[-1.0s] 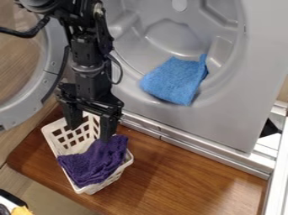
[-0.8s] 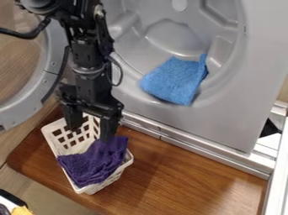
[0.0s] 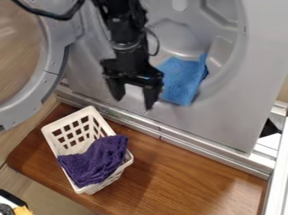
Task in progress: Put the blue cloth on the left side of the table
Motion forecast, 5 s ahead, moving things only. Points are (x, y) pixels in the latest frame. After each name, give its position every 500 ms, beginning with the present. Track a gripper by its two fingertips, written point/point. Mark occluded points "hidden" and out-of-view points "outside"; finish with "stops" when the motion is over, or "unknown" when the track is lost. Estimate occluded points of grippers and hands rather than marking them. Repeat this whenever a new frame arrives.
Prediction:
blue cloth: (176, 80) (176, 81) (176, 80) (181, 95) (187, 110) (196, 132) (210, 176) (208, 198) (206, 199) (203, 197) (203, 197)
black robot gripper: (118, 100)/(148, 109) (141, 93)/(169, 99) (148, 97)/(162, 100) (153, 111)/(166, 114) (159, 125)/(169, 128) (168, 146)/(176, 149) (183, 187)/(190, 192) (180, 209)/(189, 213) (172, 198)/(192, 210) (161, 171)/(189, 196) (151, 155)/(180, 180)

